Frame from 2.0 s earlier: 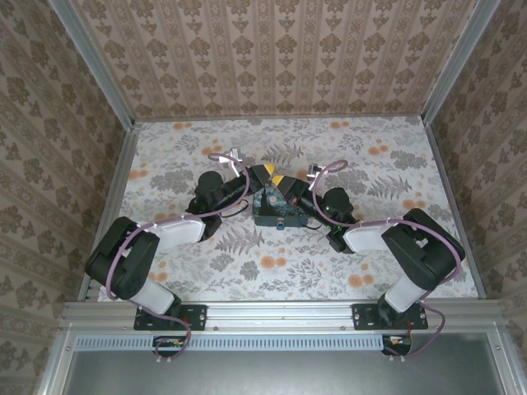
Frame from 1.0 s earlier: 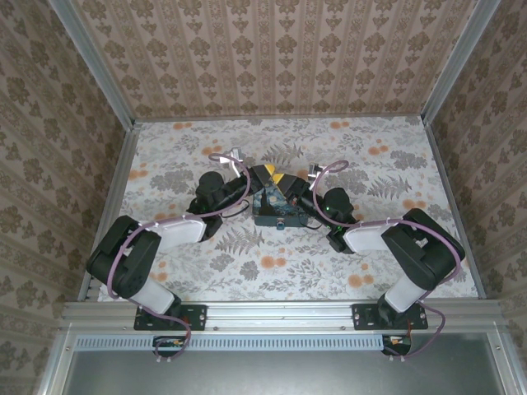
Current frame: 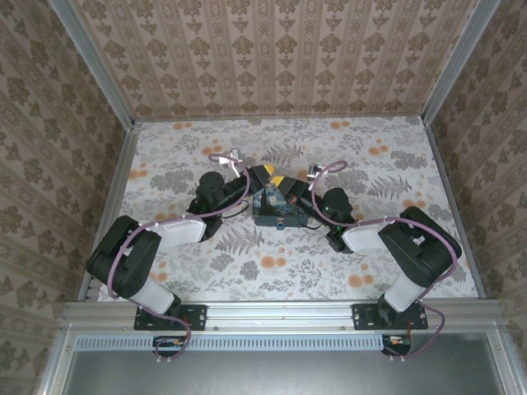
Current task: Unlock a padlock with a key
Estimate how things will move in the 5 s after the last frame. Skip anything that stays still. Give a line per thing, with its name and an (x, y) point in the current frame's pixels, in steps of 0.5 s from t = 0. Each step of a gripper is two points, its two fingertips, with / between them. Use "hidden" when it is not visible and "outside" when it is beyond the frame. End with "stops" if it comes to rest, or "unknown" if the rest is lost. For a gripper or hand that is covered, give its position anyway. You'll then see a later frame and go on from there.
robot's left gripper: (273, 165)/(273, 165) (272, 165)/(272, 165) (272, 165)/(272, 165) (271, 164)/(271, 164) (255, 172)/(260, 167) (263, 220)/(279, 223) (270, 230)/(286, 236) (275, 225)/(290, 231) (283, 218)/(296, 223) (286, 215)/(296, 217) (284, 217)/(295, 218)
robot's right gripper: (274, 177)/(274, 177) (274, 177)/(274, 177) (272, 176)/(273, 177) (271, 177)/(271, 177) (281, 189)/(281, 189) (288, 187)/(289, 187) stops

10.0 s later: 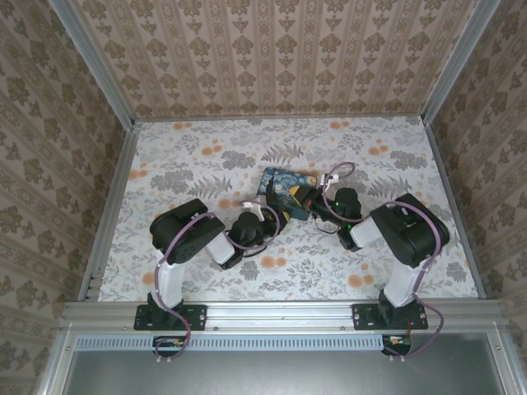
small silver key: hidden (297, 217) (293, 225) (289, 232) (287, 233) (286, 229) (284, 225) (283, 224) (282, 221) (282, 217) (281, 214)
robot's left gripper: (287, 213)/(287, 213) (279, 209)/(280, 208) (279, 211)/(280, 210) (280, 213)/(280, 212) (280, 213)/(281, 213) (280, 213)/(280, 213) (280, 214)/(280, 214) (279, 214)/(280, 214) (280, 211)/(280, 211) (280, 207)/(280, 206) (281, 204)/(281, 204)
robot's right gripper: (290, 188)/(290, 189) (299, 210)/(299, 210) (296, 237)/(296, 237) (290, 236)/(290, 236) (288, 228)/(288, 229) (289, 224)/(289, 225) (287, 222)/(288, 222) (287, 222)/(287, 222) (289, 216)/(289, 216) (287, 213)/(287, 213) (287, 211)/(288, 211)

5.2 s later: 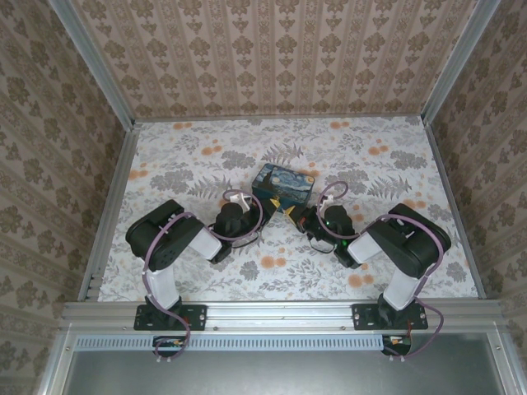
robot's right gripper: (286, 209)/(286, 209) (287, 210)/(287, 210) (287, 212)/(287, 212) (287, 212)/(287, 212) (288, 214)/(289, 214) (289, 212)/(289, 212) (287, 210)/(288, 210) (285, 206)/(285, 206) (284, 204)/(287, 209) (294, 204)/(303, 213) (297, 216)/(312, 214)

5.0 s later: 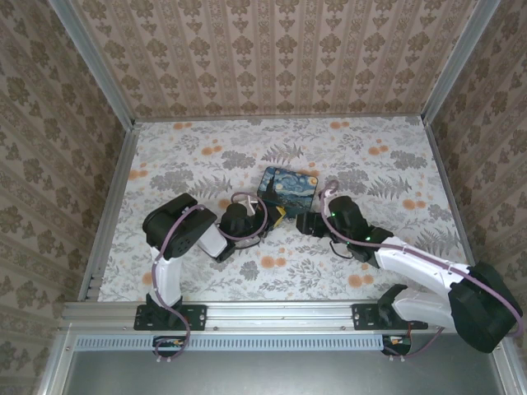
Starry Night tin box: (287, 193) (287, 193) (287, 193) (286, 192) (286, 190) (285, 191) (281, 189) (276, 186) stops
robot's left gripper: (285, 212)/(285, 211) (285, 212)/(285, 211) (285, 212)/(285, 211) (284, 211)/(284, 210) (284, 212)/(284, 211) (284, 215)/(284, 214) (283, 228)/(287, 221) (279, 224)/(283, 216) (272, 208)/(277, 200) (248, 182)/(261, 176) (229, 181)/(247, 178)
robot's right gripper: (297, 216)/(311, 215) (288, 232)/(301, 223) (287, 225)/(297, 217) (287, 217)/(288, 216) (281, 221)/(290, 217) (284, 217)/(295, 216) (289, 209)/(299, 210) (285, 190)/(296, 192) (293, 204)/(303, 207) (290, 212)/(299, 214) (282, 212)/(291, 212)

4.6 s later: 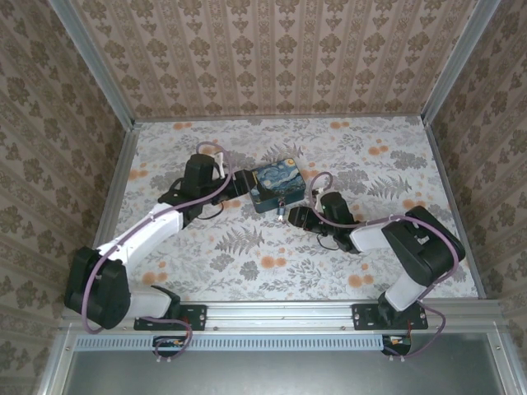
small blue padlock: (282, 210) (282, 210) (282, 210) (282, 209) (283, 209) (283, 209) (283, 210) (283, 211) (287, 213) (291, 215) (294, 215)
small silver key: (281, 220) (281, 220) (281, 220) (281, 220) (282, 220) (283, 221) (283, 222) (283, 222) (286, 224) (289, 226) (291, 226)
robot's left gripper: (241, 183)/(255, 177) (229, 183)/(246, 180) (228, 187)/(246, 184) (229, 188)/(247, 185) (230, 187)/(247, 185) (230, 187)/(248, 185) (230, 188)/(248, 185) (231, 187)/(248, 185) (239, 186)/(257, 187) (248, 187)/(267, 192) (249, 190)/(267, 199)
robot's right gripper: (288, 213)/(297, 215) (283, 212)/(291, 212) (279, 210)/(287, 210) (277, 209)/(285, 209) (278, 209)/(283, 209) (279, 210)/(282, 210) (279, 210)/(283, 210) (283, 210)/(284, 210) (286, 211)/(287, 211) (291, 214)/(291, 214) (293, 214)/(294, 214)

